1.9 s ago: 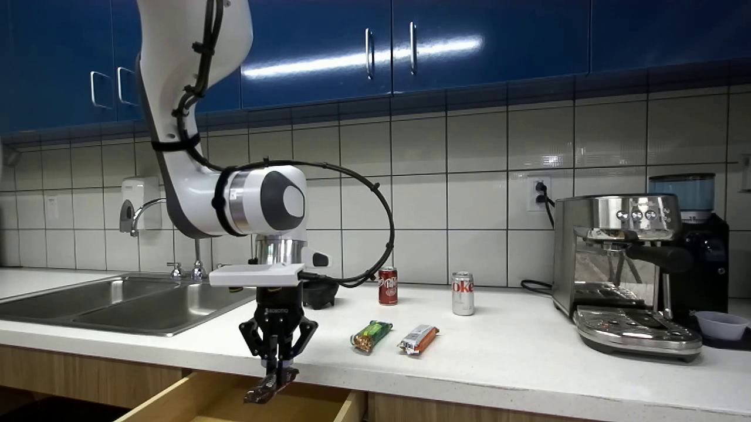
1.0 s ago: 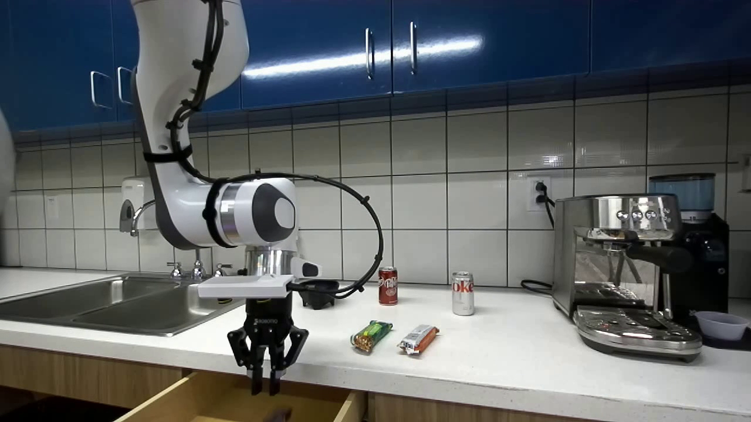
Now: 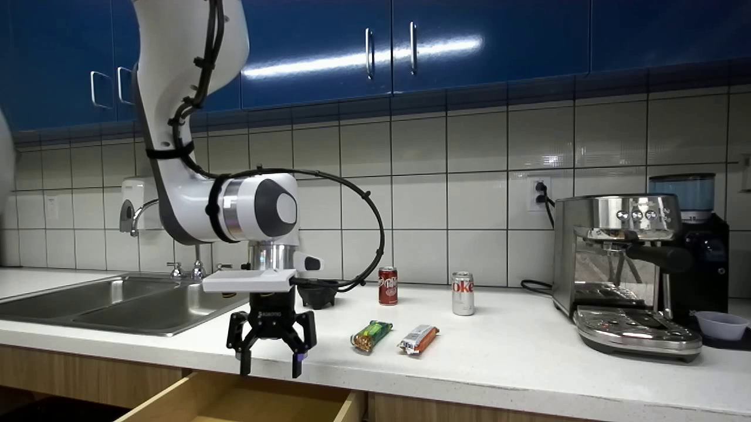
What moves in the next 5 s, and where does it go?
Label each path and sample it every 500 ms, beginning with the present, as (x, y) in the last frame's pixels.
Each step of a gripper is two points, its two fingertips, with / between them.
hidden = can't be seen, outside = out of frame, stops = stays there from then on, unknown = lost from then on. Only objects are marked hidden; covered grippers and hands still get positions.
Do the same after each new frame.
gripper: (296, 376)/(247, 376) (309, 353)/(263, 353) (325, 333)/(281, 333) (341, 320)/(298, 322) (348, 316)/(306, 319) (358, 312)/(316, 318) (382, 317)/(341, 323) (399, 324)/(357, 328) (394, 327)/(355, 329) stops

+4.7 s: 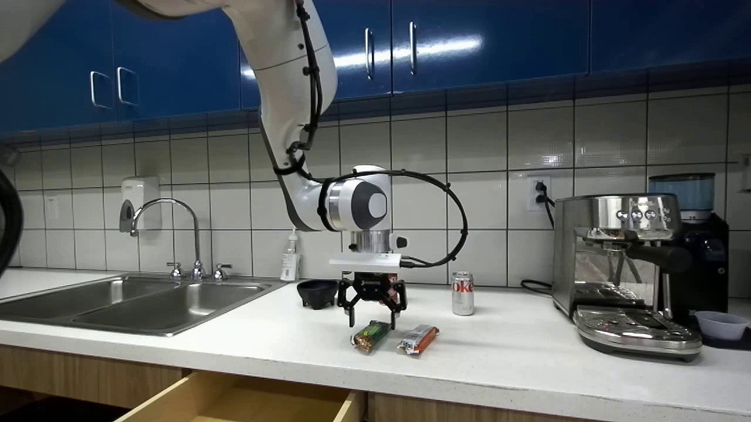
green snack bar: (371, 336) (370, 336) (368, 335) (365, 334) (355, 334) (337, 338) (311, 353) (296, 369) (284, 385) (277, 394) hidden
gripper: (392, 328)/(354, 327) (388, 334)/(357, 333) (380, 337)/(364, 336) (377, 335)/(360, 334) (367, 335)/(350, 334) (349, 341)/(332, 341) (326, 353)/(308, 353) (306, 368)/(288, 367) (296, 388)/(278, 386) (295, 396)/(276, 394) (307, 389)/(266, 386)

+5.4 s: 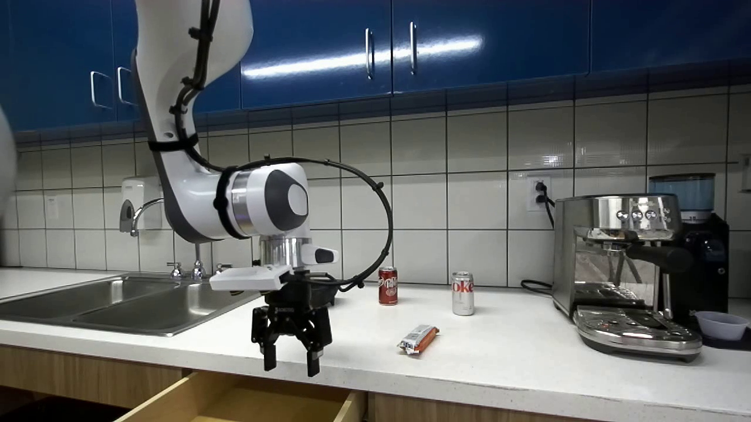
orange and silver snack bar: (418, 340) (418, 340) (418, 340) (418, 340) (418, 340) (418, 340) (418, 340) (418, 339) (418, 337) (417, 331) (408, 325)
gripper: (313, 375)/(271, 371) (334, 356)/(293, 351) (372, 334)/(331, 331) (407, 329)/(366, 327) (428, 333)/(387, 330) (436, 337)/(396, 333) (437, 337)/(397, 333) (432, 342)/(405, 339) (429, 340)/(411, 338) (427, 335)/(409, 333) (420, 325)/(402, 323)

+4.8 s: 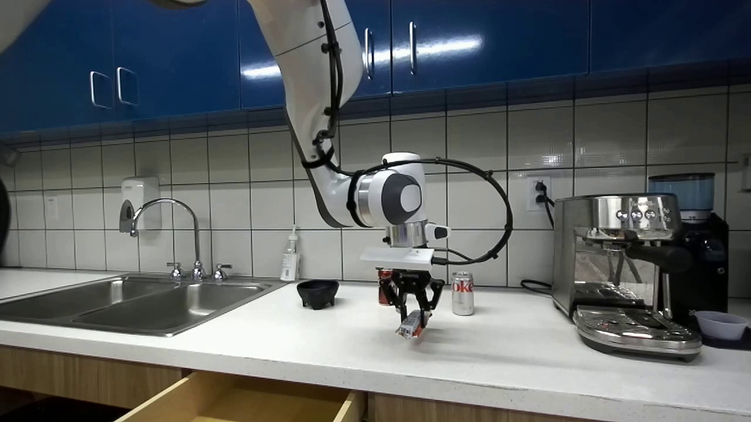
orange and silver snack bar: (414, 325) (398, 325) (374, 331) (349, 338) (320, 348) (299, 353) (290, 356) (281, 362) (275, 372) (268, 383) (263, 391)
gripper: (424, 327)/(406, 325) (409, 326)/(391, 324) (383, 332)/(365, 330) (359, 340)/(341, 338) (329, 350)/(311, 348) (308, 355)/(289, 354) (300, 356)/(281, 355) (292, 362)/(272, 361) (288, 371)/(268, 370) (281, 382)/(261, 379) (275, 393)/(255, 390)

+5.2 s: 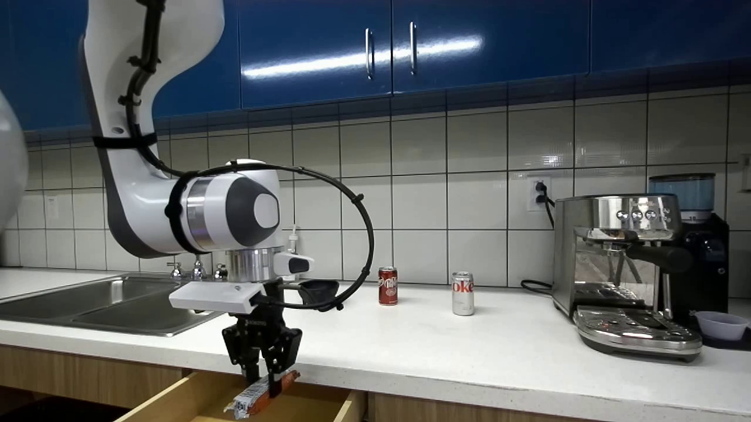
gripper: (275, 394)/(254, 391) (284, 390)/(245, 385) (280, 386)/(233, 382) (257, 407)/(202, 401) (242, 417)/(183, 408) outside outside outside outside outside outside

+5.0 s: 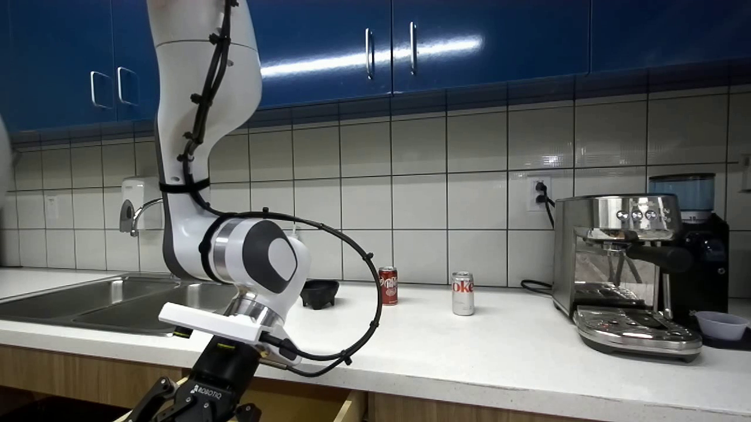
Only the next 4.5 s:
green soda can: hidden hidden hidden hidden hidden (304, 421) (315, 416) (321, 411) (326, 405) (330, 400)
gripper: outside outside outside outside outside outside outside outside outside/(226, 421) outside/(237, 411)

